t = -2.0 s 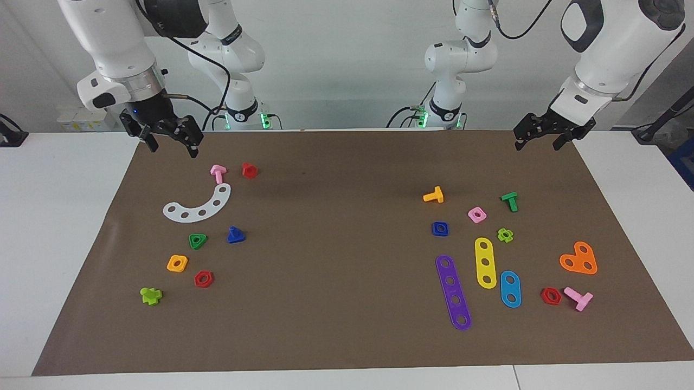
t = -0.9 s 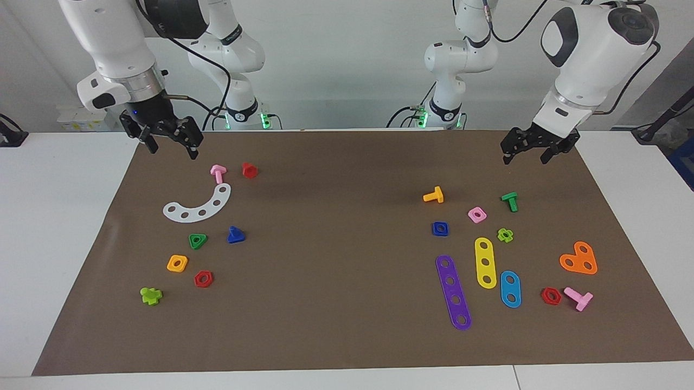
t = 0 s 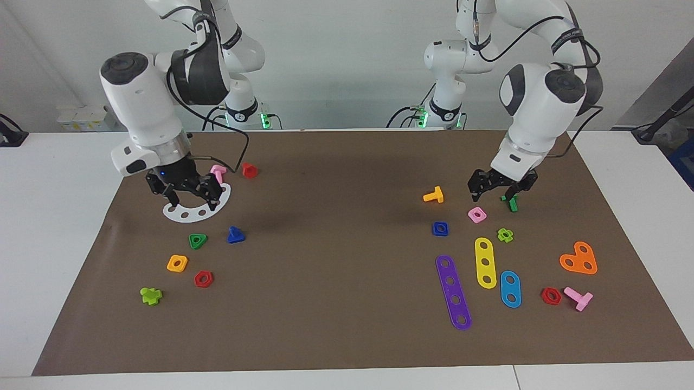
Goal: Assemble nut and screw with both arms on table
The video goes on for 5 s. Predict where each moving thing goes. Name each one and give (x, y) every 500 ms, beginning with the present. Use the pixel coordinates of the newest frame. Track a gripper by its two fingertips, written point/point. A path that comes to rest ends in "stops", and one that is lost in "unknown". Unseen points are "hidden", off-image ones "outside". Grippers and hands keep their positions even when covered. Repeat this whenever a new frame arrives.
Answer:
blue triangular-head screw: (235, 235) (235, 235) (235, 235) (242, 234) (240, 233) (239, 233) (250, 232) (267, 229) (309, 220) (338, 216) (342, 216)
blue square nut: (439, 229) (439, 229) (439, 229) (440, 230) (442, 228) (444, 226) (445, 225) (445, 225) (440, 225) (431, 224) (423, 224)
robot's left gripper: (461, 208)/(490, 207) (441, 220)/(467, 220) (429, 228)/(454, 231) (433, 230)/(451, 232) (435, 228)/(449, 230) (438, 225)/(453, 226) (438, 225)/(453, 226) (437, 226)/(452, 225) (432, 225)/(447, 224) (422, 225)/(436, 223) (419, 225)/(433, 224)
robot's right gripper: (193, 221)/(226, 225) (215, 233)/(243, 235) (224, 236)/(247, 237) (236, 236)/(237, 236) (240, 235)/(242, 235) (231, 234)/(245, 233) (235, 230)/(241, 230) (269, 226)/(275, 226) (321, 214)/(327, 215) (335, 211)/(341, 212) (334, 213)/(344, 214)

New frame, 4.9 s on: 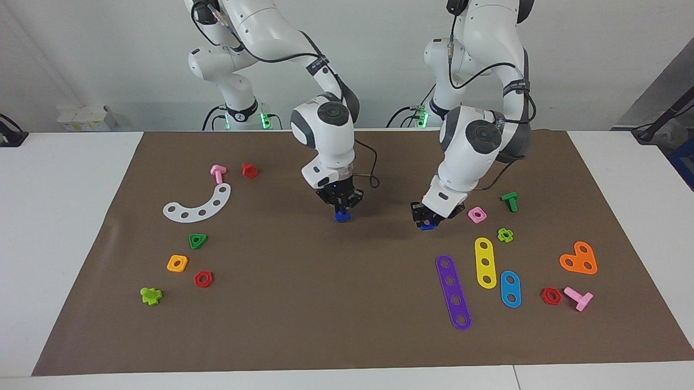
blue square nut: (427, 224) (409, 223) (377, 217) (350, 212) (342, 210) stops
robot's left gripper: (419, 225)/(434, 223) (406, 225)/(421, 223) (366, 217)/(380, 215) (339, 215)/(353, 212) (334, 212)/(348, 210) (333, 211)/(346, 209) (334, 212)/(348, 209) (335, 211)/(349, 209) (332, 212)/(354, 208) (340, 211)/(368, 204) (408, 195)/(440, 189)
robot's right gripper: (337, 212)/(343, 213) (313, 212)/(340, 217) (241, 196)/(273, 204) (166, 168)/(201, 177) (157, 145)/(194, 153) (162, 143)/(199, 150) stops

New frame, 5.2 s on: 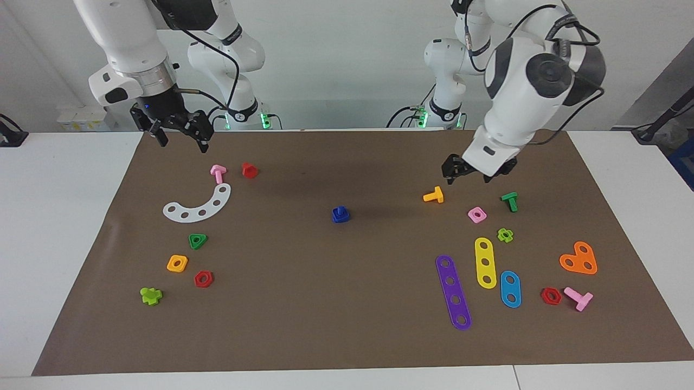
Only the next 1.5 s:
robot's left gripper: (451, 181)/(485, 179) (511, 153)/(547, 153) (521, 149)/(561, 148) (518, 154)/(557, 153)

